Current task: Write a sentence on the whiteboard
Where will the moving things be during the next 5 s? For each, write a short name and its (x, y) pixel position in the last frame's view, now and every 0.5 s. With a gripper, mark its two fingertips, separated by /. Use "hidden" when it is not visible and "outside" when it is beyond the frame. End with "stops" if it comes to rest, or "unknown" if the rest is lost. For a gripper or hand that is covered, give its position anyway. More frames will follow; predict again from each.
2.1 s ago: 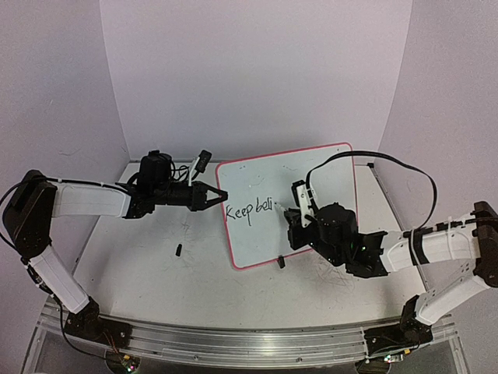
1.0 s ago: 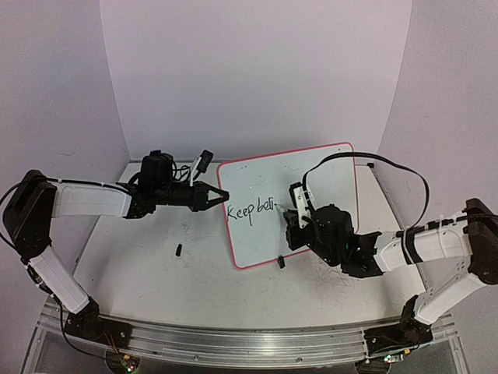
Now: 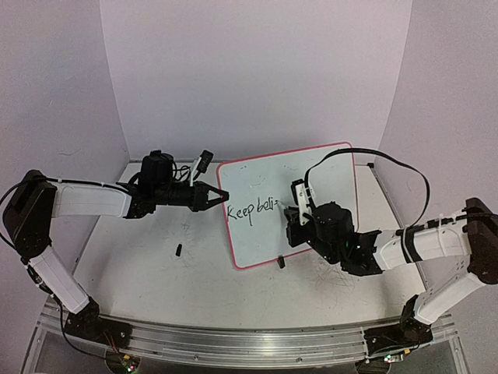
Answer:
white marker pen: (289, 210) (288, 212) (289, 216) (291, 215) (294, 212) (294, 211) (293, 211) (294, 214) (295, 216) (297, 212) (300, 207)
right gripper: (284, 210)/(289, 206) (283, 212)/(288, 208) (283, 216)/(288, 212) (286, 215)/(291, 211) (289, 212)/(294, 208) (289, 211)/(294, 207) (288, 210)/(293, 206) (290, 214)/(294, 210) (291, 216)/(295, 212) (292, 211)/(297, 208) (294, 206)/(299, 203)

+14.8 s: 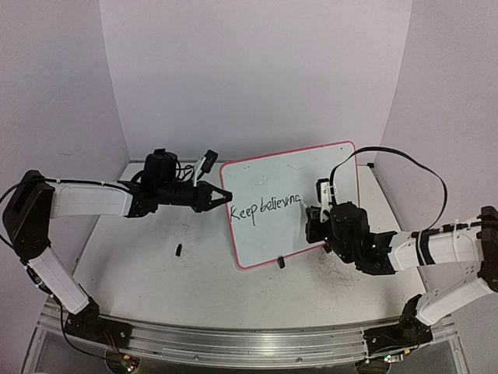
white marker pen: (310, 210) (310, 209) (309, 208) (308, 215) (313, 213) (324, 202) (323, 204) (322, 206) stops
right gripper: (306, 210)/(310, 206) (305, 208)/(310, 204) (304, 207)/(309, 203) (303, 214)/(308, 210) (308, 212)/(313, 209) (319, 200)/(324, 196) (318, 203)/(323, 199) (317, 206)/(322, 202) stops

